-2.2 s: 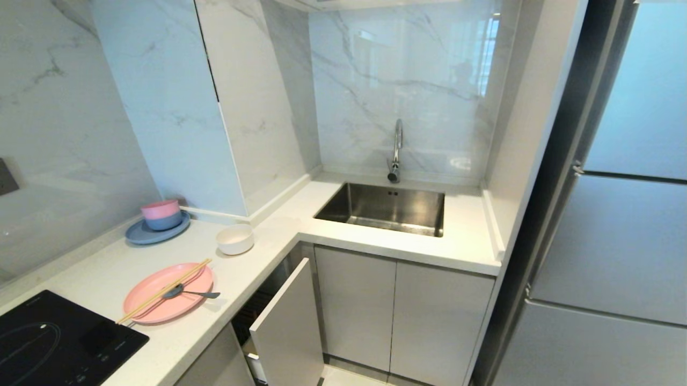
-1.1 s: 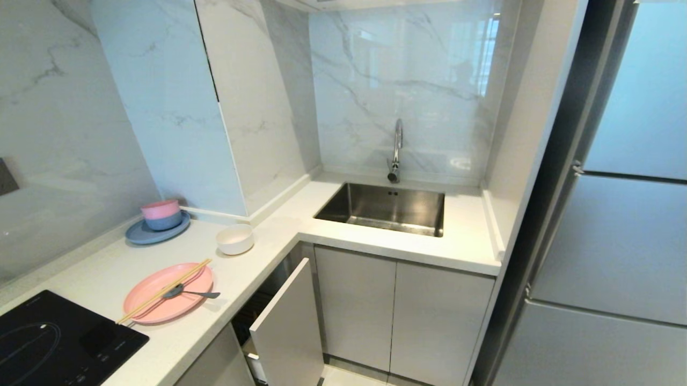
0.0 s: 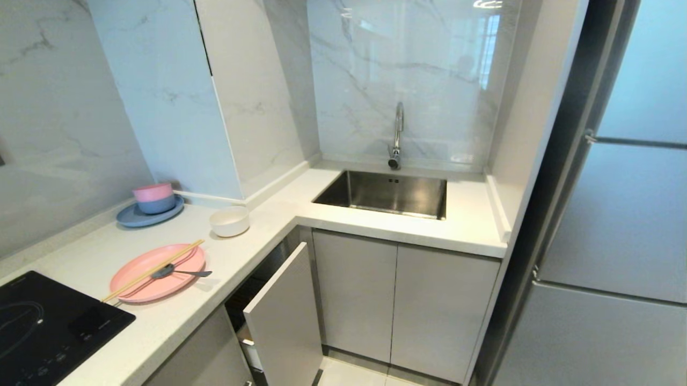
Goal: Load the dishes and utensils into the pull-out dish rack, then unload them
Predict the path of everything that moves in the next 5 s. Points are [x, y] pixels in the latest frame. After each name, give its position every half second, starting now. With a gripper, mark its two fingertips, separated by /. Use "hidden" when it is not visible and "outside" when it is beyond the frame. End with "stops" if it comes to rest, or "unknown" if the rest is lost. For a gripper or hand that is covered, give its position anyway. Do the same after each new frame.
pull-out dish rack drawer: [265, 320] [261, 309] [258, 298] [255, 292] stops
white bowl: [230, 222] [224, 202] [218, 182] [214, 168] stops
robot's left gripper: outside outside outside outside outside outside outside outside [181, 139]/[182, 139] [224, 211]/[225, 211] [240, 221]/[241, 221]

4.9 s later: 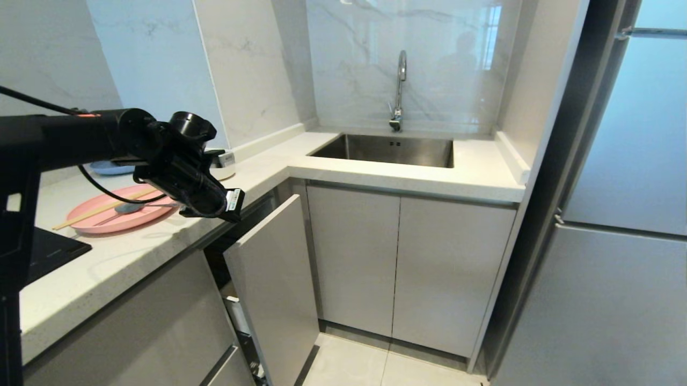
pull-out dish rack drawer: [254, 292] [254, 292] [254, 292] [255, 292] [257, 292] [268, 296] [280, 300] [289, 303] [296, 306] [308, 310] [316, 313]
robot's left gripper: [236, 220]/[237, 220] [236, 221]/[256, 223] [237, 225]/[269, 229] [240, 234]/[276, 238] [253, 239]/[291, 242] [268, 240]/[307, 243] [289, 247]/[329, 250] [305, 252]/[346, 257] [322, 256]/[363, 262] [337, 259]/[379, 266] [354, 261]/[398, 269]

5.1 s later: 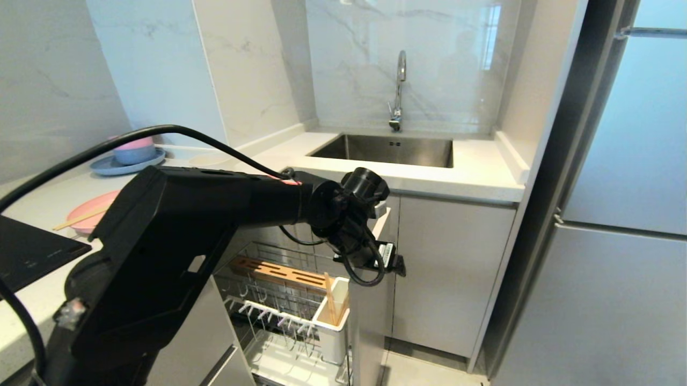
robot's left gripper: [357, 261]/[400, 270] [372, 267]/[418, 277] [369, 265]/[415, 275] [340, 248]/[386, 256] [321, 224]/[330, 225] [213, 180]/[214, 180] outside outside outside outside outside

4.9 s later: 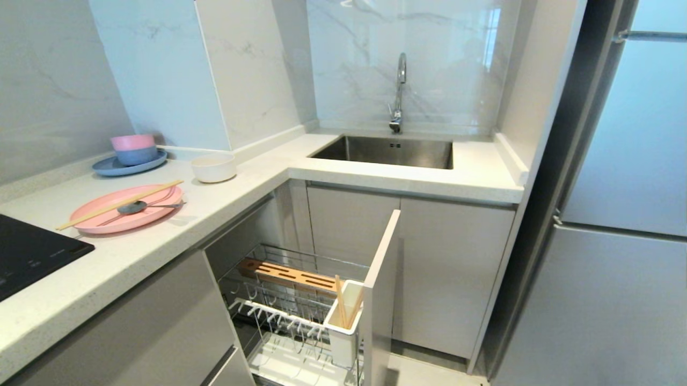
pull-out dish rack drawer: [323, 315] [323, 315] [322, 310] [318, 299] [313, 285] [307, 271] [302, 258] [298, 252] stops
white bowl: [214, 167] [214, 167] [207, 160] [191, 142] [167, 119] [131, 93] [90, 65] [69, 52] stops

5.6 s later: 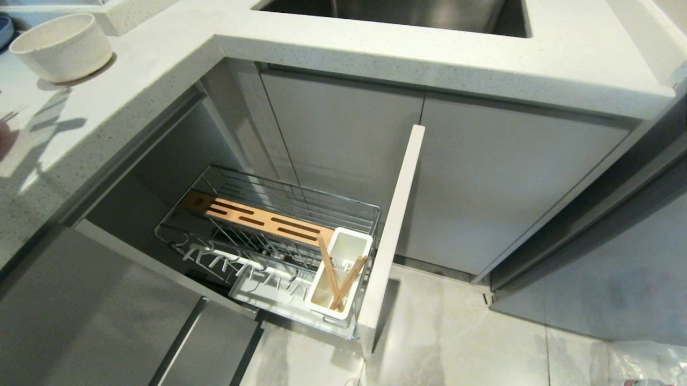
white bowl: [63, 48] [63, 48] [63, 48] [63, 48] [63, 48] [63, 48] [63, 48] [60, 49] [57, 52] [60, 38] [67, 12]
robot's left gripper: outside outside outside [22, 3]/outside [34, 21]/outside [54, 33]/[114, 9] [55, 38]/[118, 14] [72, 37]/[111, 22] [89, 28]/[91, 28] [69, 14]/[71, 14] outside

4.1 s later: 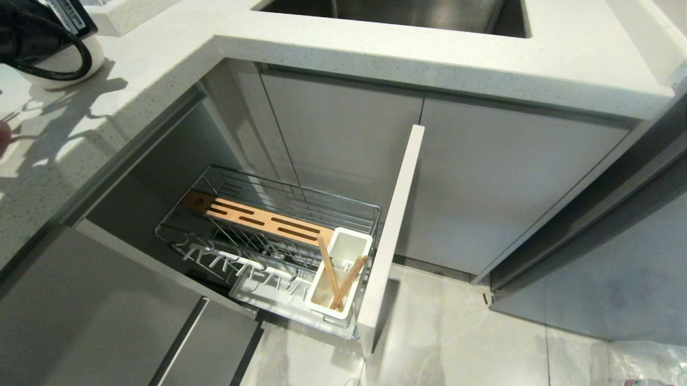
white bowl: [56, 53] [61, 33] [70, 4] [146, 77] [198, 136] [240, 157] [276, 158] [283, 157] [285, 174] stops
robot's left gripper: [89, 28]/[91, 27] outside outside outside [202, 103]/[203, 102] [237, 101]/[238, 99] [271, 122]/[271, 120] [269, 130]/[269, 129] [270, 144]/[270, 143] [273, 154]/[274, 153] [270, 148]/[270, 147]

